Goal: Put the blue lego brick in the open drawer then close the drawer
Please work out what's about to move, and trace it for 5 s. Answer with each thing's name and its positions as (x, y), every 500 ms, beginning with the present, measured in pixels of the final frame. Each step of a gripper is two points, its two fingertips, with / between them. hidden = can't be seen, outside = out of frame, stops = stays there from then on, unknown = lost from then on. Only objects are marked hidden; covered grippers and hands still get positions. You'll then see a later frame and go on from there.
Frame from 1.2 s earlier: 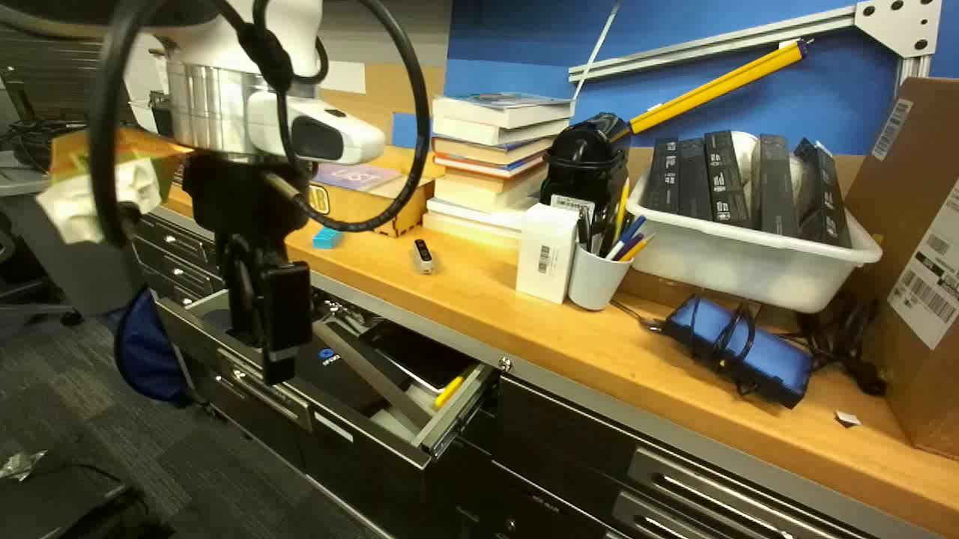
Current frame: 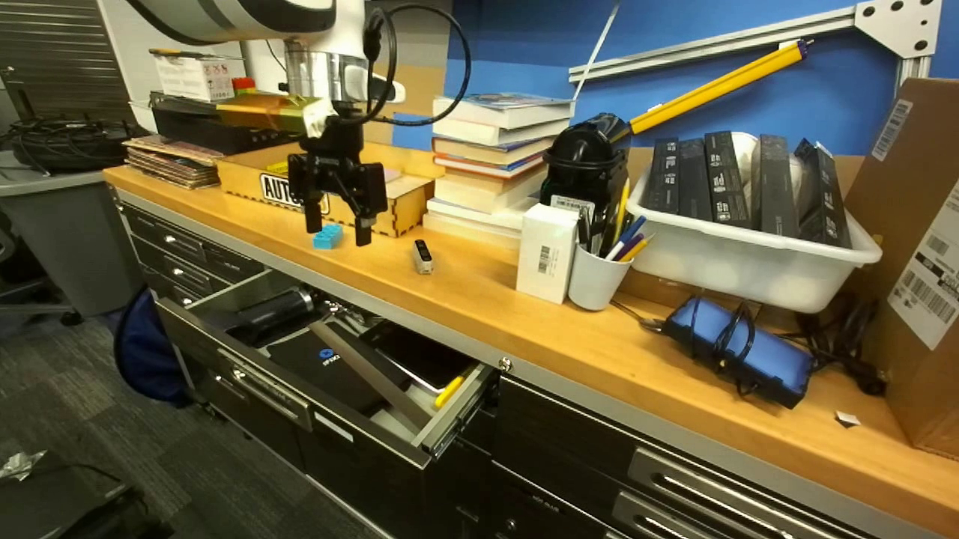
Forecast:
blue lego brick: (327, 237) (327, 237) (327, 237) (324, 240) (308, 266) (296, 317) (318, 346) (322, 349) (322, 349) (328, 345) (355, 323)
black drawer with metal handle: (330, 368) (330, 368) (330, 368) (330, 368) (330, 368) (330, 368) (330, 368) (330, 368) (330, 368) (336, 364) (359, 346)
gripper: (364, 245)/(318, 234) (350, 247)/(307, 238) (345, 240)/(304, 232) (342, 240)/(322, 236) (321, 269)/(304, 266) (318, 324)/(303, 319) (325, 349)/(296, 334) (294, 376)/(264, 347) (270, 415)/(236, 382) (255, 455)/(222, 423) (296, 424)/(272, 398)

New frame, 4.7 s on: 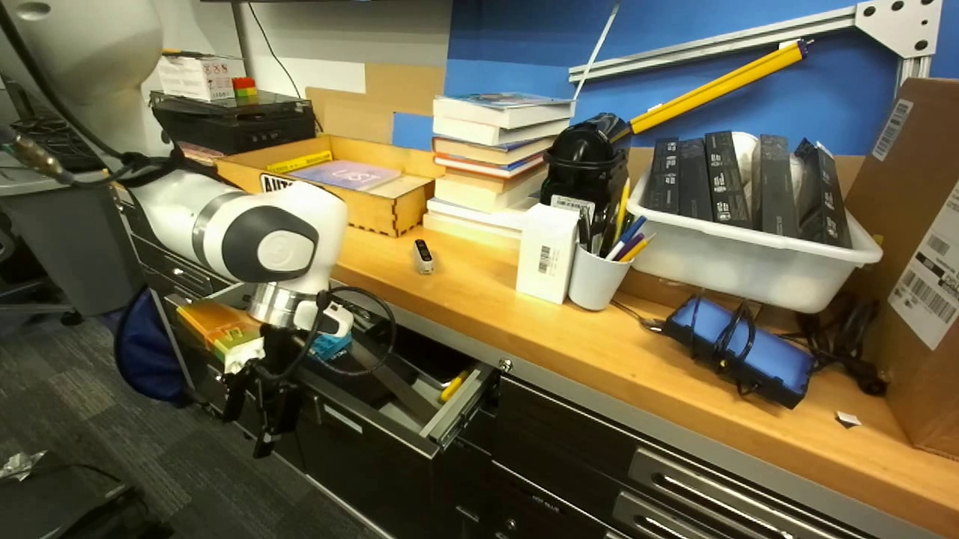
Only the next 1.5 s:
blue lego brick: (331, 343) (360, 319) hidden hidden
black drawer with metal handle: (339, 362) (367, 340) (384, 329) (384, 329)
gripper: (260, 455)/(229, 423) (319, 405)/(297, 382) (351, 374)/(339, 356) (357, 356)/(349, 333)

